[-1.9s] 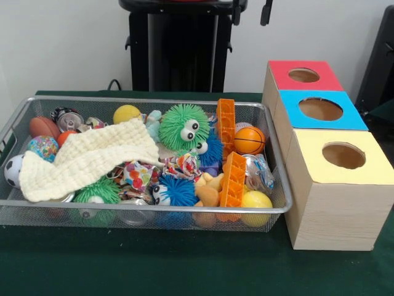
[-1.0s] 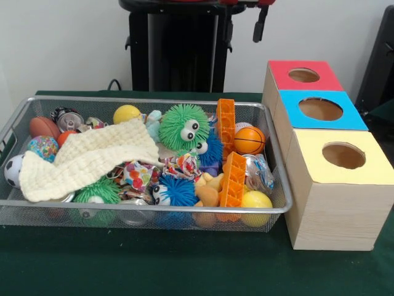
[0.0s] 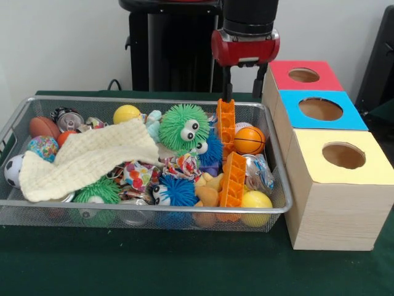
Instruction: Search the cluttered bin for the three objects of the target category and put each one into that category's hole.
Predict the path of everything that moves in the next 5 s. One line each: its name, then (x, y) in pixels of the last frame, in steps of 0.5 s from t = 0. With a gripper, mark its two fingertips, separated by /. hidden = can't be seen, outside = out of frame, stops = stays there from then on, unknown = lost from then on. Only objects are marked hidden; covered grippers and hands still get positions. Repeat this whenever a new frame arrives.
gripper: (252, 100)/(230, 103) (264, 121)/(242, 126) (255, 154)/(233, 159) (268, 167)/(246, 173) (284, 167)/(261, 175) (277, 170)/(255, 178) (275, 174)/(254, 182) (274, 169)/(254, 177) (267, 160)/(247, 168) (266, 162)/(246, 171) (266, 167)/(246, 176)

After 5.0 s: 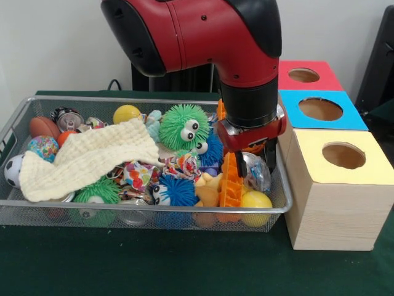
crushed clear plastic bottle: (256, 175) (255, 173) (255, 173) (255, 172) (254, 163) (248, 132) (249, 113) (255, 110) (283, 100) (326, 86) (346, 83)
gripper: (266, 167)/(246, 176) (269, 169)/(249, 177) (269, 170)/(249, 179) (265, 178)/(261, 180) (265, 174)/(261, 176) (258, 140)/(253, 142) (259, 114)/(255, 115) (264, 110)/(259, 111) (284, 103)/(279, 105) (332, 85)/(328, 87) (361, 79)/(358, 81)

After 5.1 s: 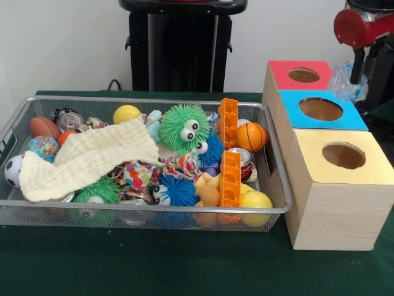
crushed clear plastic bottle: (348, 83) (345, 94) (345, 98) (341, 101) (333, 102) (324, 104) (319, 107) (321, 115) (318, 115) hidden hidden
gripper: (362, 81)/(358, 83) (358, 92)/(355, 94) (358, 97)/(355, 99) (354, 101)/(351, 103) (347, 101)/(343, 103) (334, 105)/(331, 107) (329, 112)/(325, 113) (330, 118)/(327, 120) (327, 119)/(323, 121) (333, 115)/(317, 123) (333, 113)/(317, 122)

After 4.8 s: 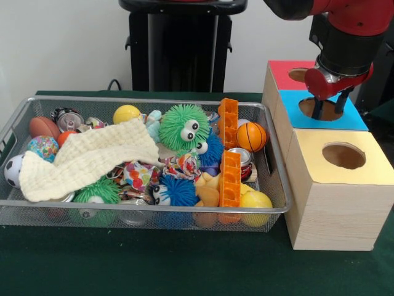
gripper: (333, 114)/(317, 123) (335, 111)/(318, 119) (343, 92)/(326, 99) (343, 85)/(324, 92) (295, 93)/(272, 99) (221, 98)/(196, 102) (187, 95)/(160, 99) (197, 93)/(171, 98) (198, 97)/(173, 102) (191, 109)/(168, 114) (192, 117)/(170, 122)

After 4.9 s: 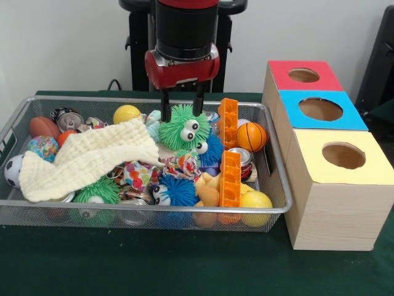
green spiky ball with eyes: (184, 128) (184, 128) (184, 128) (184, 128) (184, 128) (184, 128) (184, 128) (185, 129) (193, 141) (189, 137) (185, 132)
gripper: (191, 116)/(169, 122) (193, 118)/(172, 124) (194, 119)/(173, 125) (200, 126)/(180, 132) (202, 125)/(183, 132) (197, 105)/(179, 112) (185, 100)/(167, 107) (188, 117)/(171, 124) (205, 151)/(187, 159) (210, 154)/(192, 162) (222, 136)/(202, 145)

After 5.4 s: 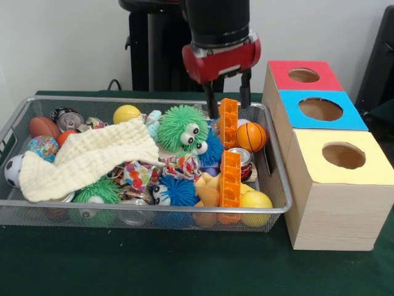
gripper: (239, 111)/(218, 119) (244, 87)/(221, 95) (226, 93)/(206, 100) (215, 87)/(197, 95) (196, 82)/(180, 88) (190, 88)/(174, 95) (201, 100)/(186, 107) (216, 110)/(203, 118) (215, 116)/(202, 124) (214, 120)/(201, 128) (213, 120)/(200, 128)

